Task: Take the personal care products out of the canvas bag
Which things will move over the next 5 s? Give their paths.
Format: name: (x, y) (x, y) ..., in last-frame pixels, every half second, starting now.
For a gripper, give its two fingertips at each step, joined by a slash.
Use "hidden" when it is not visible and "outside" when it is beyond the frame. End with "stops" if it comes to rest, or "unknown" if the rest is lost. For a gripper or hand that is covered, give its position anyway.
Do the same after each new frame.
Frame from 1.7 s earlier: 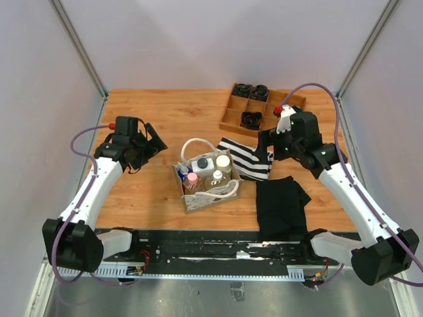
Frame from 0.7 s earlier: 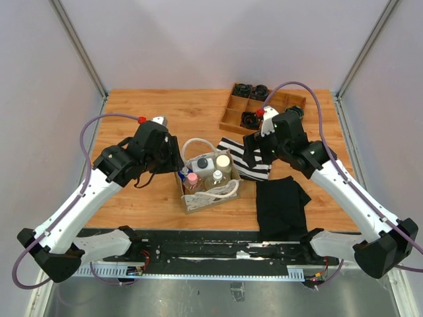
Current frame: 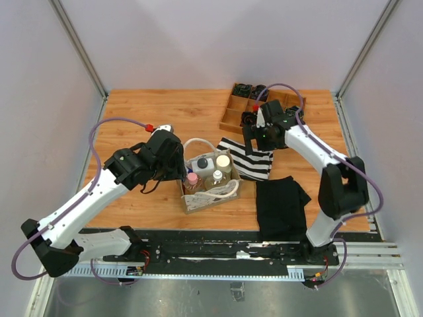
black and white striped cloth: (247, 160) (262, 158) (295, 168) (332, 183) (332, 182) (332, 182) (336, 180) (341, 178) (342, 177) (343, 174) (344, 174)
black cloth: (281, 207) (282, 208) (287, 211) (293, 215) (293, 215) (292, 216) (293, 197) (297, 169) (297, 169) (296, 167) (302, 153)
robot's left gripper: (171, 174)/(186, 172) (161, 169)/(177, 167) (154, 168)/(171, 165) (152, 167)/(169, 164) (157, 168)/(173, 165) (155, 168)/(172, 165) (147, 169)/(163, 164) stops
robot's right gripper: (246, 154)/(266, 150) (236, 160)/(256, 157) (300, 170)/(322, 178) (319, 152)/(343, 162) (275, 198)/(300, 197) (273, 216)/(297, 214) (272, 178)/(294, 184) (293, 152)/(314, 162) (302, 160)/(323, 170) (288, 163)/(309, 169) (289, 148)/(310, 152)

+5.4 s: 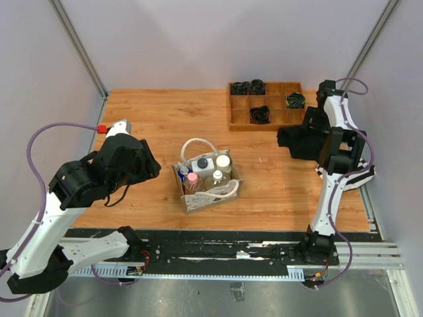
black and white striped cloth: (346, 174) (347, 175) (345, 176) (344, 178) (346, 180) (349, 180) (350, 182) (355, 187) stops
black cloth: (307, 142) (321, 141) (321, 141) (321, 141) (322, 141) (324, 141) (328, 143) (343, 151) (345, 153) stops
wooden compartment tray with dark rolls: (268, 106) (268, 106) (268, 106) (268, 106) (268, 106) (268, 106) (274, 108) (298, 113) (311, 113) stops
robot's left gripper: (143, 171)/(160, 166) (140, 172)/(157, 167) (151, 174)/(167, 169) (153, 173)/(169, 169) (157, 174)/(173, 170) (158, 173)/(174, 169) (159, 174)/(175, 169) (160, 174)/(174, 170) (160, 176)/(175, 172) (166, 174)/(181, 170) (166, 169)/(185, 164)
robot's right gripper: (307, 136)/(328, 141) (327, 137)/(348, 145) (314, 168)/(335, 178) (309, 177)/(329, 188) (275, 117)/(297, 119) (281, 110)/(302, 111) (287, 124)/(307, 125) (325, 130)/(344, 137) (316, 104)/(338, 109) (271, 110)/(295, 106) (239, 146)/(249, 140)

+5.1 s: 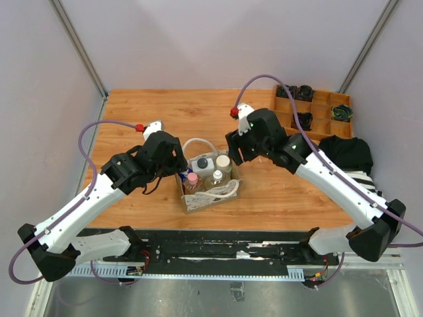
clear square bottle with white cap: (216, 184) (216, 184) (216, 184) (216, 184) (216, 184) (216, 184) (217, 180) (231, 158) (257, 149) (279, 169) (277, 172)
peach bottle with pink cap: (193, 186) (193, 186) (192, 186) (192, 186) (192, 186) (192, 186) (192, 186) (192, 186) (193, 185) (194, 183) (193, 164)
robot's left gripper: (167, 167)/(186, 162) (167, 169)/(186, 165) (164, 172)/(183, 167) (165, 173)/(184, 168) (166, 173)/(184, 168) (167, 174)/(186, 169) (175, 176)/(193, 173) (183, 180)/(198, 181) (188, 176)/(196, 176) (188, 173)/(197, 174) (181, 141)/(191, 141)
robot's right gripper: (229, 155)/(242, 147) (212, 189)/(226, 176) (207, 191)/(224, 178) (208, 181)/(220, 172) (210, 175)/(214, 172) (212, 179)/(221, 172) (217, 176)/(223, 172) (225, 144)/(232, 139) (270, 128)/(278, 125) (277, 155)/(284, 153) (276, 156)/(283, 155)

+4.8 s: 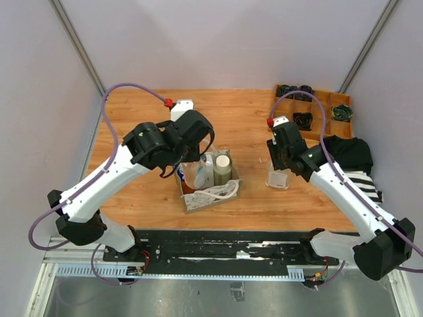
clear square bottle with white cap: (279, 175) (272, 166) (266, 155) stops
peach bottle with pink cap: (194, 172) (189, 147) (163, 131) (152, 151) (160, 167) (163, 170) (163, 170) (163, 170) (163, 170) hidden hidden
white bottle with dark cap: (203, 173) (203, 173) (203, 173) (203, 173) (203, 173) (203, 173) (203, 173) (207, 162) (227, 125) (248, 120) (256, 128)
robot's left gripper: (186, 152)/(195, 152) (174, 124)/(184, 123) (146, 104)/(156, 101) (140, 128)/(149, 125) (150, 146)/(157, 143) (151, 152)/(159, 149) (149, 153)/(165, 147) (149, 147)/(167, 140) (170, 156)/(187, 153) (189, 160)/(205, 159) (191, 163)/(203, 162)
robot's right gripper: (276, 160)/(283, 158) (273, 150)/(280, 149) (266, 139)/(273, 138) (249, 146)/(271, 141) (214, 169)/(229, 157) (194, 173)/(213, 159) (194, 169)/(209, 161) (193, 160)/(210, 149) (207, 121)/(227, 111) (243, 104)/(262, 99) (248, 120)/(265, 117)

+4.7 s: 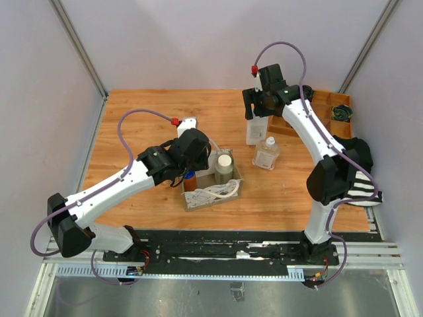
orange bottle with blue pump top: (190, 179) (190, 179) (190, 179) (190, 179) (190, 179) (191, 179) (192, 169) (181, 144) (163, 137) (152, 146) (148, 154)
robot's left gripper: (193, 161)/(206, 160) (190, 164)/(204, 162) (189, 167)/(204, 165) (182, 168)/(198, 165) (182, 166)/(195, 163) (185, 161)/(188, 161) (186, 152)/(190, 151) (175, 123)/(179, 122) (135, 107)/(139, 105) (124, 113)/(128, 110) (131, 132)/(135, 130)
robot's right gripper: (247, 116)/(265, 112) (248, 120)/(265, 117) (248, 117)/(265, 115) (249, 125)/(270, 123) (255, 112)/(278, 110) (227, 145)/(246, 137) (215, 164)/(231, 153) (215, 169)/(230, 159) (210, 167)/(226, 154) (204, 165)/(220, 150) (204, 169)/(219, 155)

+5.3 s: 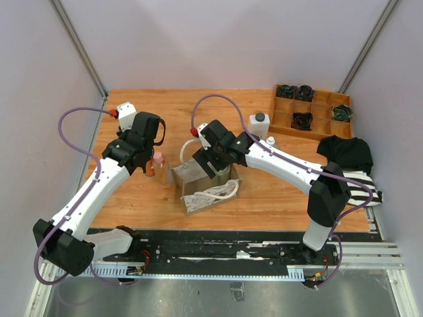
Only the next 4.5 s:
orange bottle with blue pump top: (149, 164) (150, 172) (151, 177) stops
green bottle with cream cap: (221, 170) (221, 170) (222, 164) (227, 138) (248, 129) (246, 147) (245, 152) stops
robot's left gripper: (134, 142)/(138, 140) (137, 153)/(141, 152) (136, 157)/(146, 153) (135, 158)/(149, 151) (138, 157)/(152, 149) (144, 157)/(158, 150) (150, 157)/(164, 150) (151, 158)/(164, 150) (151, 158)/(164, 151) (152, 151)/(169, 144)
robot's right gripper: (208, 172)/(223, 159) (212, 175)/(225, 164) (214, 174)/(226, 163) (222, 133)/(239, 122) (241, 120)/(258, 112) (238, 141)/(253, 134) (237, 146)/(251, 139) (234, 148)/(253, 140) (237, 136)/(258, 127) (253, 128)/(277, 119)

